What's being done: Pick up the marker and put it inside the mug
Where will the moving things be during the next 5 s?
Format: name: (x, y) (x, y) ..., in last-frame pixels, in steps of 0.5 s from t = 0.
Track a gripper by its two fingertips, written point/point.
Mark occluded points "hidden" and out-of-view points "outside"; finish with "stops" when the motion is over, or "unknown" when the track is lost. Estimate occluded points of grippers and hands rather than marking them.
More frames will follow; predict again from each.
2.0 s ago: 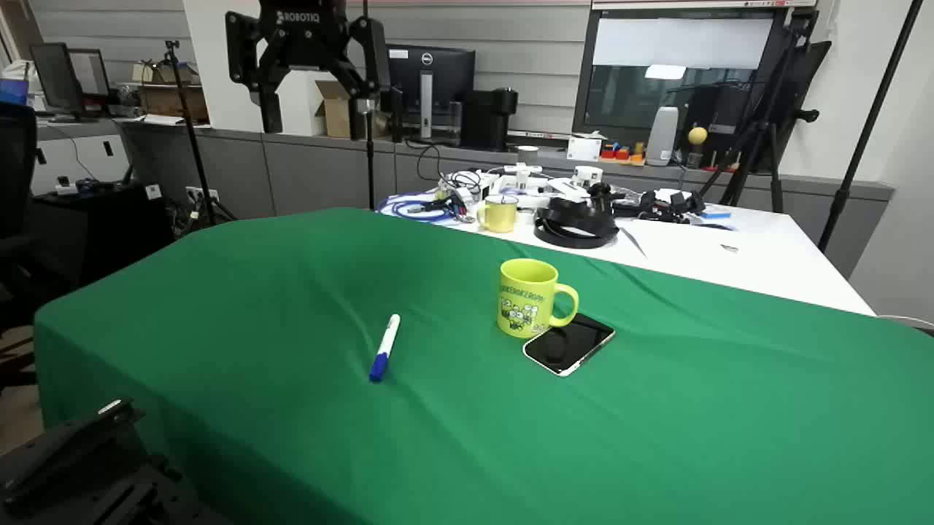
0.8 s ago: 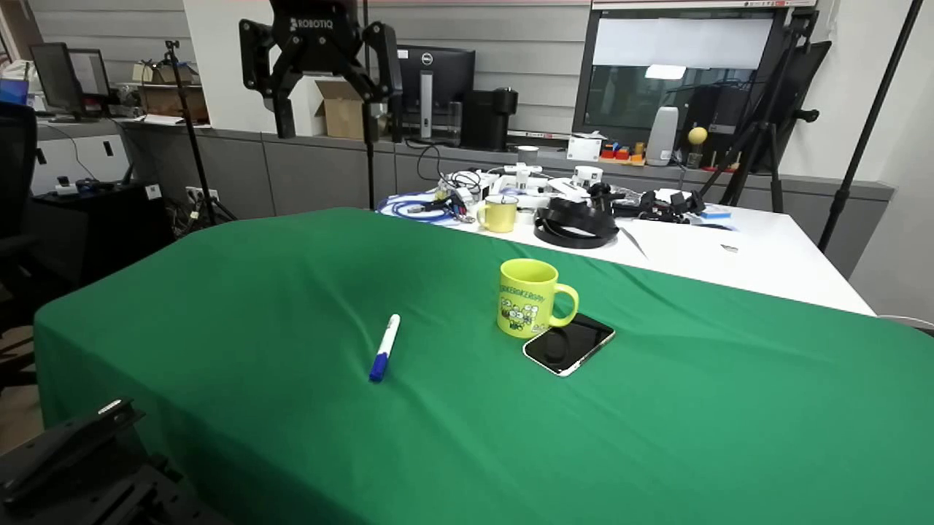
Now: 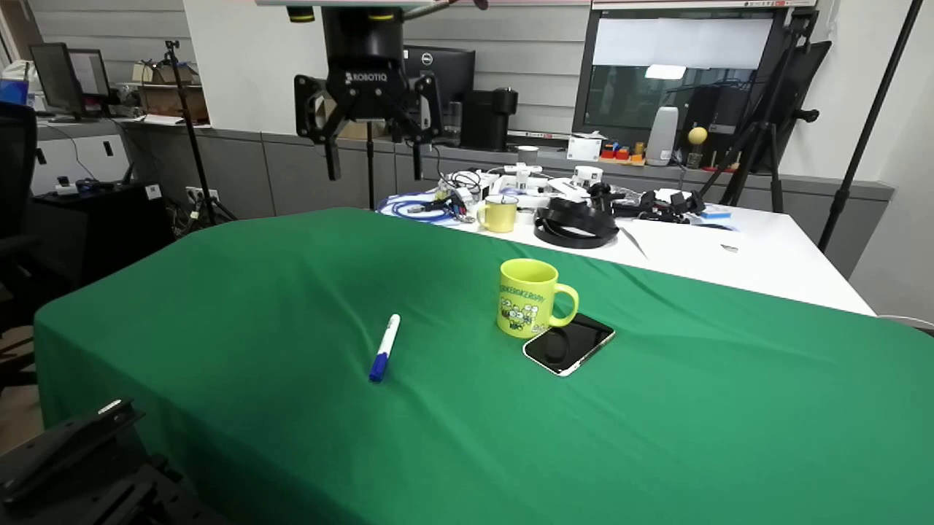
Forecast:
black two-finger gripper: (334, 178)/(417, 178) (339, 183)/(421, 184) (343, 212)/(422, 214) (347, 261)/(420, 264) (343, 292)/(416, 296) (343, 310)/(413, 315) (338, 334)/(408, 338) (338, 345)/(403, 348) (355, 356)/(385, 357) (360, 357)/(377, 359) (377, 355)/(393, 357)

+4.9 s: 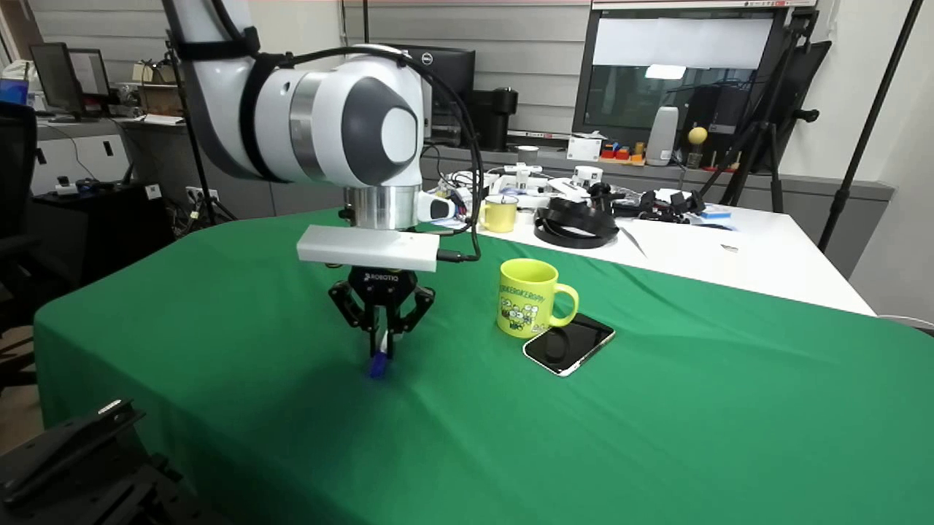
white marker with blue cap: (384, 344) (411, 345) (419, 312) (438, 251) (443, 219) (451, 213) (455, 215) (457, 216) (457, 216) (461, 215) (474, 212)
black two-finger gripper: (374, 356)/(390, 357) (399, 347)/(413, 355) (409, 309)/(419, 318) (431, 246)/(436, 256) (436, 215)/(439, 224) (442, 209)/(445, 216) (446, 210)/(449, 218) (448, 211)/(451, 219) (447, 211)/(450, 219) (451, 210)/(454, 217) (464, 206)/(468, 214)

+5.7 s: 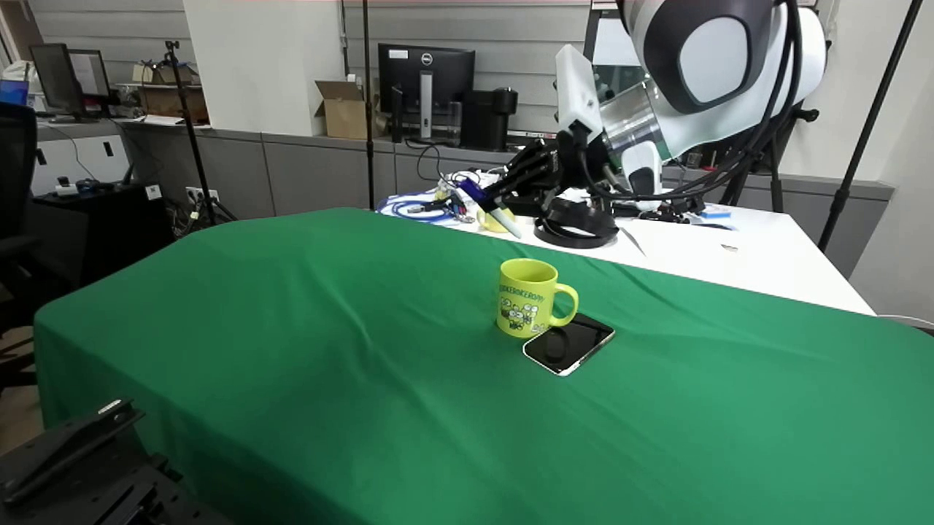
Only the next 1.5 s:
white marker with blue cap: (490, 209) (499, 217) (504, 231) (511, 243)
black two-finger gripper: (482, 201)/(486, 209) (490, 209)/(494, 217) (495, 224)/(500, 231) (502, 236)/(506, 243)

